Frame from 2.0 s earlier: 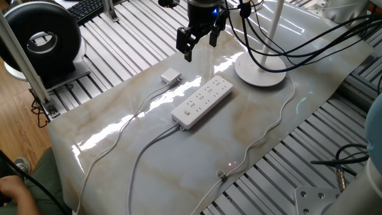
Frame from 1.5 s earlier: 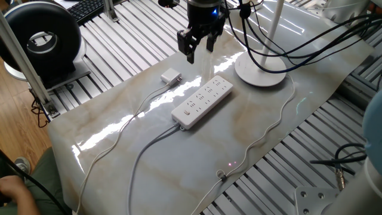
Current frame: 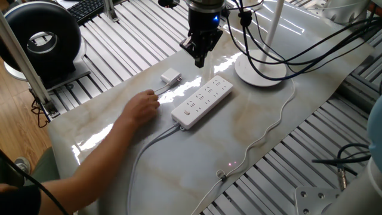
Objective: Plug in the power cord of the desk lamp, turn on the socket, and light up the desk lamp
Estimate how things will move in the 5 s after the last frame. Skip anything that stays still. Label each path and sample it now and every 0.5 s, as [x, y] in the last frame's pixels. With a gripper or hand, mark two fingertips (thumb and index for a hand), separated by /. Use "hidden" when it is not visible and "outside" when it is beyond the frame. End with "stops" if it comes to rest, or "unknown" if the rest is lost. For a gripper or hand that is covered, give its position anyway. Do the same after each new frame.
white plug adapter: [171, 76] [164, 85] [141, 108] [133, 117] [133, 117] [133, 116] [134, 116] hidden hidden hidden hidden
person's hand: [145, 94]/[153, 91] [141, 105]/[148, 102] [115, 135]/[121, 132] [105, 146]/[111, 143] [105, 145]/[111, 142] [104, 145]/[111, 141] [103, 143]/[110, 140] [128, 105]/[135, 103] [137, 94]/[144, 92] stops
gripper: [198, 66]/[199, 66] [200, 67]/[200, 67] [203, 67]/[203, 67] [205, 69]/[206, 69] [195, 76]/[195, 76] [175, 89]/[175, 89] [159, 99]/[159, 99] [153, 105]/[153, 104] [165, 107]/[165, 107] [173, 107]/[173, 107] [170, 105]/[170, 105]

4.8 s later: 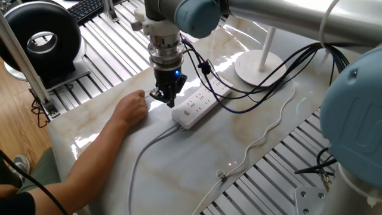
white plug adapter: hidden hidden [168, 78] [171, 78] [171, 79] [169, 82] [172, 81] [174, 80] stops
person's hand: [138, 94]/[144, 91] [138, 94]/[144, 91] [138, 94]/[144, 91] [147, 92]/[153, 94] [153, 93]/[159, 97] [155, 94]/[162, 97] [161, 82]/[173, 86] [164, 75]/[172, 86] [165, 77]/[169, 87] [166, 83]/[168, 83] [167, 86]/[165, 80]
gripper: [171, 106]/[171, 106] [174, 100]/[175, 99] [182, 84]/[182, 84] [181, 82]/[183, 79] [178, 86]/[183, 79] [178, 86]/[185, 76] [184, 81]/[187, 77] [195, 80]/[196, 79] [194, 85]/[200, 78] [190, 86]/[193, 74] [185, 87]/[182, 77]

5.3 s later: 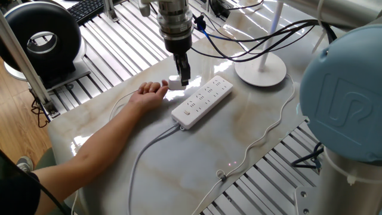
white plug adapter: [177, 82] [177, 80] [177, 80] [176, 78] [178, 78] [184, 74] [191, 72] [198, 72] [207, 73] [217, 80] [219, 82]
person's hand: [167, 87]/[165, 81] [167, 85]/[164, 79] [167, 85]/[164, 79] [166, 84]/[164, 78] [165, 83]/[162, 76] [133, 102]/[144, 106] [111, 146]/[118, 146] [110, 166]/[117, 166] [117, 170]/[128, 167] stops
gripper: [185, 85]/[181, 74] [182, 84]/[178, 73] [179, 83]/[176, 73] [178, 83]/[176, 77] [178, 81]/[178, 80] [184, 76]/[184, 76] [194, 75]/[194, 74] [201, 73]/[201, 73] [210, 74]/[210, 74] [220, 81]/[220, 81] [222, 83]/[222, 83]

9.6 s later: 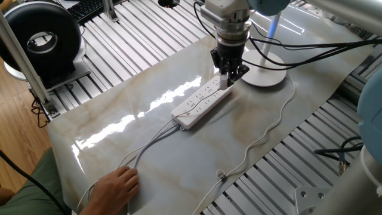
white plug adapter: [224, 81] [219, 79] [215, 77] [214, 78] [214, 78] [215, 78] [216, 79] stops
gripper: [227, 83]/[227, 82] [222, 80]/[222, 79] [218, 79]/[218, 79] [216, 79]/[216, 79] [217, 79]/[217, 79] [217, 79]/[217, 79] [218, 80]/[218, 80] [218, 81]/[218, 81] [217, 83]/[217, 83] stops

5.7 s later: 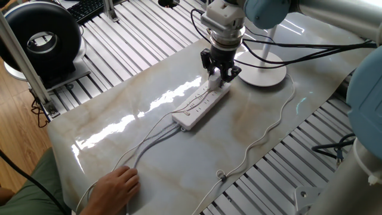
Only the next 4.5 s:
person's hand: [117, 170]/[128, 167] [117, 170]/[128, 167] [117, 170]/[128, 167] [104, 160]/[114, 157] [113, 137]/[120, 134] stops
gripper: [225, 87]/[209, 76] [234, 84]/[217, 74] [235, 76]/[228, 72] [228, 77]/[228, 77] [213, 87]/[213, 87] [195, 95]/[195, 95] [180, 98]/[181, 98] [179, 103]/[180, 102] [182, 107]/[182, 107] [185, 110]/[185, 109]

